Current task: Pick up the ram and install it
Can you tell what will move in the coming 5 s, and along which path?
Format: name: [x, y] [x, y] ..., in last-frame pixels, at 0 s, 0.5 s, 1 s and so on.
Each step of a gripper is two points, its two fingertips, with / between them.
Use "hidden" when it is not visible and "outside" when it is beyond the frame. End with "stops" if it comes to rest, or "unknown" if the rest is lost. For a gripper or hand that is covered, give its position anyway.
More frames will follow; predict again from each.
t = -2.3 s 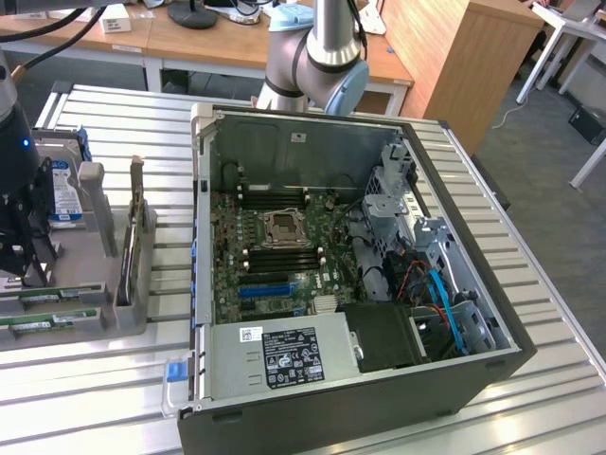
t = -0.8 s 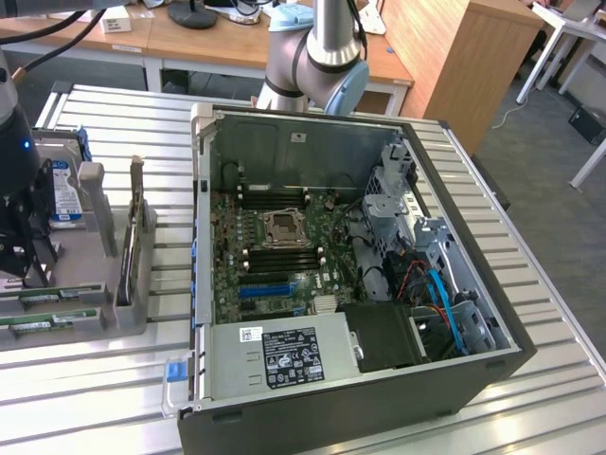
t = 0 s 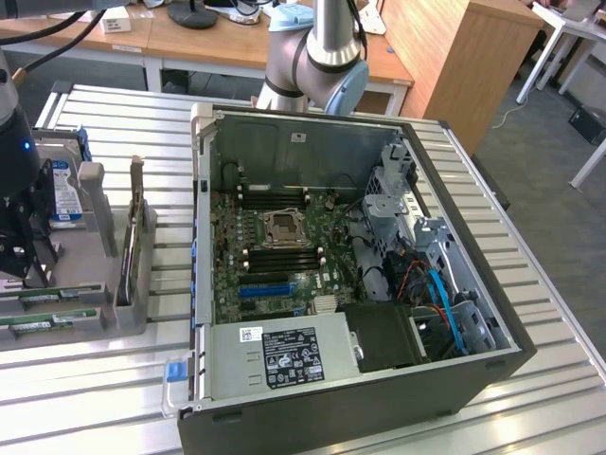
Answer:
black robot gripper: [46, 286]/[57, 260] [46, 287]/[57, 261] [47, 289]/[57, 263] [47, 291]/[58, 265] [48, 293]/[58, 267] [48, 294]/[59, 269] stops

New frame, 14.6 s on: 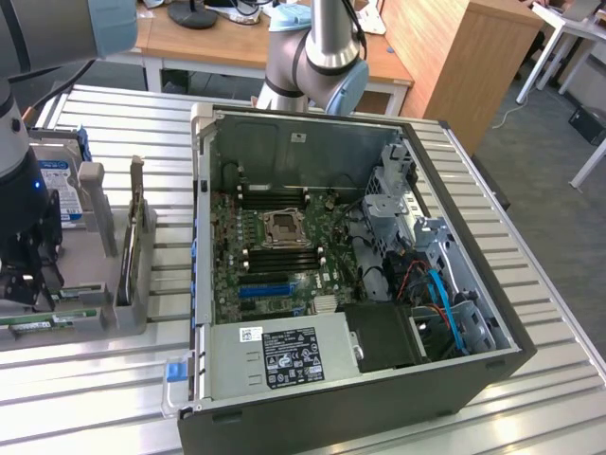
black robot gripper: [53, 310]/[62, 284] [53, 310]/[62, 285] [54, 311]/[62, 285] [55, 312]/[63, 286] [56, 313]/[64, 288] [56, 315]/[65, 290] [58, 317]/[65, 292] [58, 318]/[66, 293] stops

